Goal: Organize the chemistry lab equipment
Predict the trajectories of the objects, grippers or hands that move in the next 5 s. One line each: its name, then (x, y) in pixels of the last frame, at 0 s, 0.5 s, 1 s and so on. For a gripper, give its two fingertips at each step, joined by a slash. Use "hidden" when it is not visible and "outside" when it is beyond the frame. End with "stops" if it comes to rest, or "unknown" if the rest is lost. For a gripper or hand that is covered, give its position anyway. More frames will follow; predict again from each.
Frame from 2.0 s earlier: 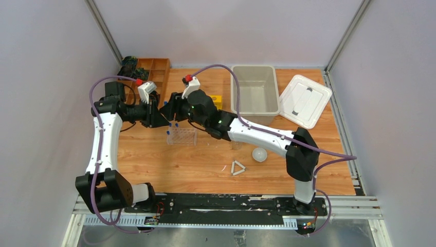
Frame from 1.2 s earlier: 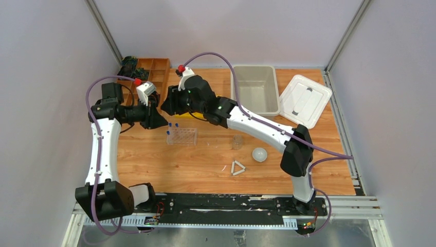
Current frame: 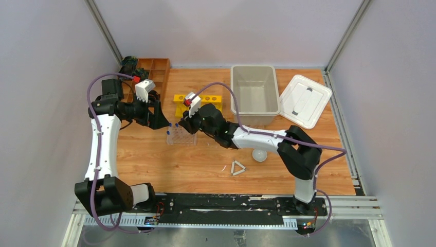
blue-capped test tube: hidden (179, 129) (180, 130) (181, 131) (182, 133) (184, 135) stops
robot's right gripper: (180, 122)/(180, 121) (178, 128)/(179, 127) (179, 128)/(180, 127) (179, 128)/(179, 127) (179, 129)/(179, 128) (179, 136)/(183, 130) (182, 120)/(197, 108) (221, 134)/(236, 126) (233, 141)/(246, 134) (230, 142)/(241, 136) (233, 139)/(237, 137)

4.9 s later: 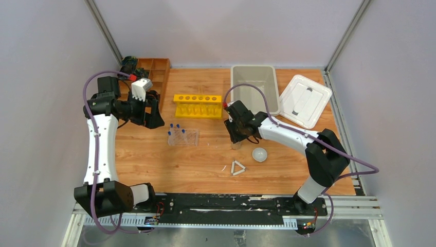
small glass flask: (236, 143) (236, 139) (236, 92) (244, 88) stops
robot's right gripper: (233, 139)/(238, 137) (234, 133)/(239, 130) (238, 86)/(245, 84) (245, 80)/(251, 78) (243, 84)/(248, 83) (243, 87)/(248, 86) (238, 86)/(250, 83) (251, 72)/(262, 71) (253, 127)/(263, 125) (251, 128)/(257, 126) (249, 130)/(255, 128)

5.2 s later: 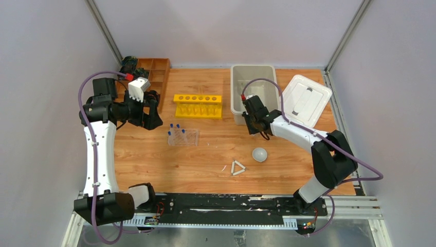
clear glass beaker: (257, 130) (256, 133) hidden (258, 87) (258, 92) stops
robot's right gripper: (251, 129)/(253, 128) (255, 130)/(255, 130) (257, 104)/(257, 104) (257, 77)/(257, 77) (257, 87)/(257, 87) (254, 89)/(260, 88) (254, 72)/(266, 70) (250, 132)/(261, 129) (251, 151)/(260, 149) (253, 158)/(257, 157) (256, 154)/(256, 154)

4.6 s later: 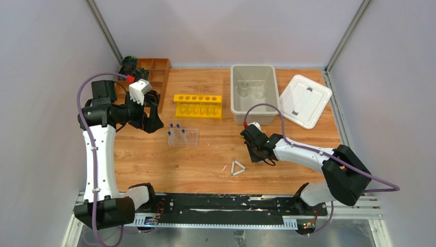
robot's right gripper: (254, 158)/(256, 157) (255, 148)/(255, 148) (250, 103)/(250, 103) (256, 101)/(256, 101) (258, 108)/(258, 108) (256, 114)/(259, 114) (252, 102)/(263, 101) (234, 133)/(246, 127) (236, 162)/(243, 157) (236, 164)/(240, 161) (238, 164)/(239, 164)

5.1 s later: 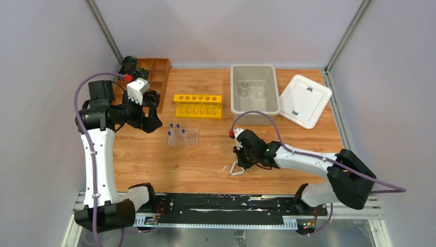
white clay triangle: (237, 169) (240, 97) (243, 96) (247, 100) (248, 103) (247, 106) stops
robot's right gripper: (239, 163)/(239, 163) (246, 93)/(246, 93) (248, 94)/(248, 94) (248, 100)/(248, 100) (254, 98)/(254, 98) (252, 105)/(252, 105) (246, 108)/(254, 106) (270, 81)/(289, 84) (302, 112)/(316, 122) (304, 118)/(313, 126) (307, 126)/(313, 131)

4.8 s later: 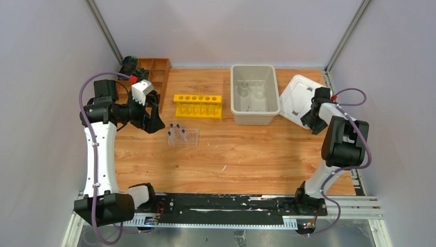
white plastic lid: (305, 101) (300, 101) (296, 101) (303, 97) (309, 82) (297, 60) (273, 55) (251, 56) (239, 57) (230, 44) (242, 58)
robot's left gripper: (150, 116)/(165, 125) (150, 116)/(165, 125) (153, 116)/(167, 126) (176, 106)/(187, 122) (204, 91)/(210, 115) (220, 85)/(227, 110) (204, 68)/(222, 80) (213, 64)/(228, 70) (214, 68)/(226, 69) (215, 60)/(218, 61) (223, 65)/(225, 69)
robot's right gripper: (306, 125)/(313, 133) (308, 127)/(310, 128) (312, 126)/(312, 126) (325, 118)/(325, 118) (340, 105)/(340, 105) (329, 92)/(329, 92) (311, 85)/(311, 85) (287, 83)/(287, 83) (280, 83)/(280, 83) (270, 81)/(275, 88) (290, 78)/(301, 88)

